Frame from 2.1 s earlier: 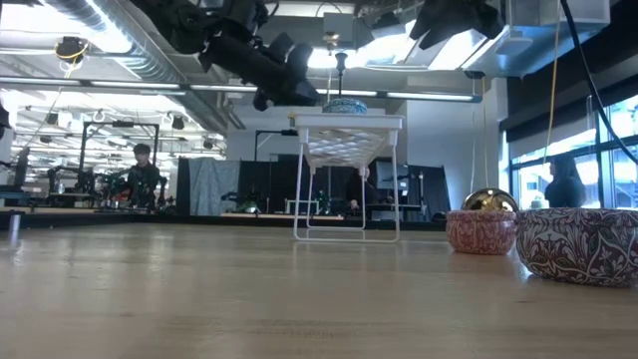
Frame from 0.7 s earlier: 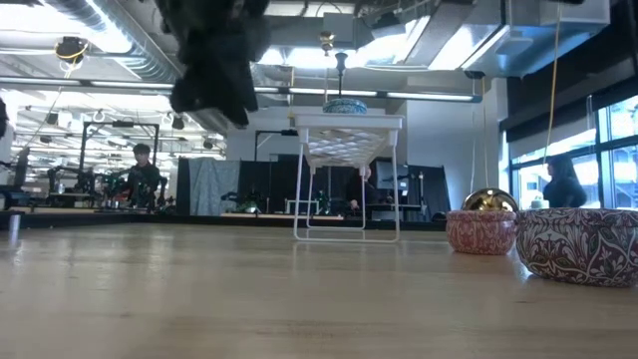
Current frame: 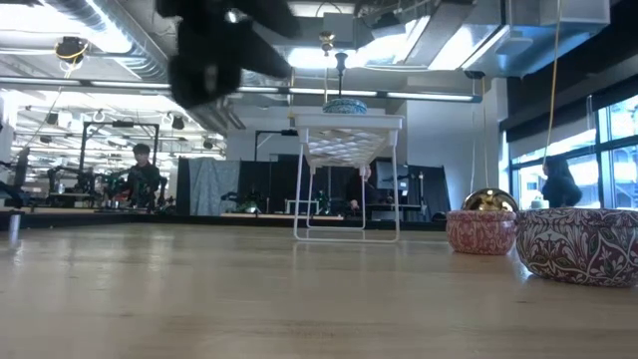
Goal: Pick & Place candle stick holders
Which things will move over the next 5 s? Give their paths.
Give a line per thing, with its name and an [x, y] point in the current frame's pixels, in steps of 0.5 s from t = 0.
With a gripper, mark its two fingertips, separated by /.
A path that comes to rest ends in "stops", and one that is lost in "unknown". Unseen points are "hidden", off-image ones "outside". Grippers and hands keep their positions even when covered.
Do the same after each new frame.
dark purple floral tin: [580, 246] [580, 246] [580, 246] [580, 246] [580, 246] [580, 246] [567, 221] [550, 189] [534, 158] [510, 192] [483, 243]
robot's left gripper: [292, 73]/[300, 41] [460, 72]/[477, 29] [522, 58]/[543, 11] [476, 89]/[498, 34] [282, 51]/[284, 39] [139, 54]/[132, 41] [47, 54]/[33, 33] [59, 53]/[48, 34] [60, 52]/[49, 32] stops
robot's right gripper: outside outside outside outside [567, 116]/[579, 159] [556, 171]/[541, 201] [625, 255]/[572, 256] outside/[587, 267] [499, 174]/[493, 205] [456, 188]/[471, 213] [467, 223]/[489, 241]

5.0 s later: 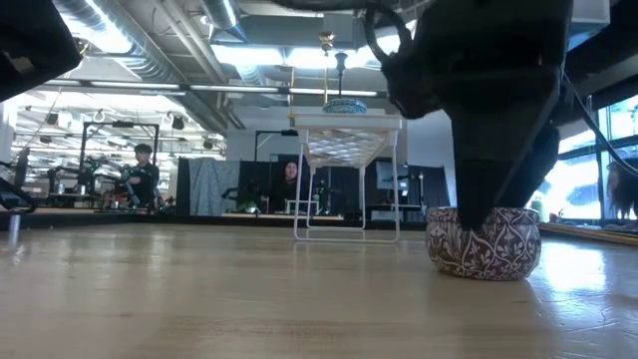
dark purple floral tin: [483, 243] [483, 243] [475, 228] [393, 54] [371, 57] [359, 74] [336, 63] [322, 86] [316, 98] stops
blue patterned tin: [345, 110] [345, 110] [345, 110] [345, 110] [345, 110] [345, 110] [345, 110] [343, 108] [352, 101] stops
robot's left gripper: [62, 48]/[50, 28] [56, 47]/[43, 26] [58, 47]/[46, 26] [62, 47]/[51, 27] [67, 47]/[56, 28] [101, 64]/[97, 49] [113, 76]/[112, 63] [147, 91]/[148, 81] [141, 97]/[142, 88] stops
robot's right gripper: [467, 223]/[489, 241] [462, 233]/[489, 247] [445, 214]/[481, 232] [367, 41]/[403, 74] [349, 55]/[379, 69] [351, 75]/[376, 85] [325, 55]/[337, 69] [313, 84]/[330, 95] [307, 97]/[325, 105] stops

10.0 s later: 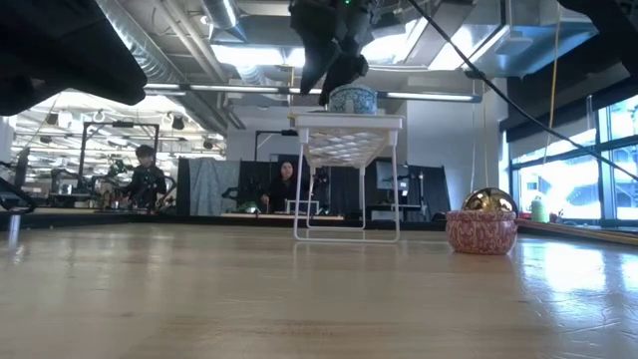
robot's left gripper: [141, 98]/[142, 88] [142, 98]/[143, 88] [150, 101]/[151, 92] [140, 101]/[141, 91] [139, 104]/[140, 95] [139, 104]/[140, 95] [140, 103]/[141, 95] [131, 104]/[131, 95] [87, 87]/[79, 74] [74, 76]/[65, 62] [86, 65]/[79, 50]
robot's right gripper: [304, 92]/[321, 104] [317, 34]/[331, 59] [372, 56]/[374, 60] [382, 61]/[382, 61] [373, 80]/[373, 80] [368, 88]/[368, 88] [361, 88]/[361, 88] [392, 62]/[392, 62] outside outside outside

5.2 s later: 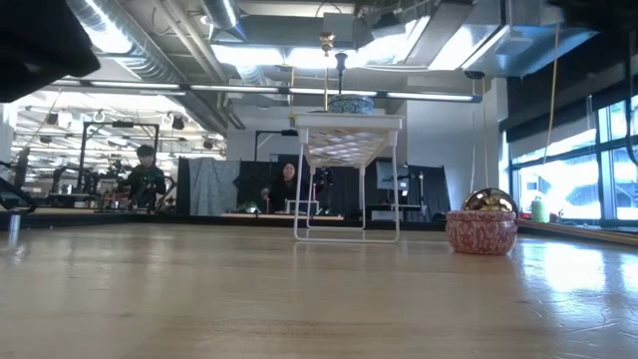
pink patterned tin: [481, 232] [481, 232] [481, 232] [470, 233] [415, 233] [337, 233] stops
shiny gold candlestick holder: [489, 208] [489, 208] [489, 208] [478, 208] [463, 185] [470, 143] hidden hidden hidden hidden hidden
robot's left gripper: [92, 67]/[85, 52] [90, 68]/[82, 53] [62, 66]/[51, 50] [58, 67]/[47, 50] [59, 62]/[48, 45] [91, 56]/[84, 39] outside outside outside outside outside
robot's right gripper: outside [575, 166]/[616, 166] [594, 221]/outside [622, 264]/outside outside outside outside outside outside outside outside

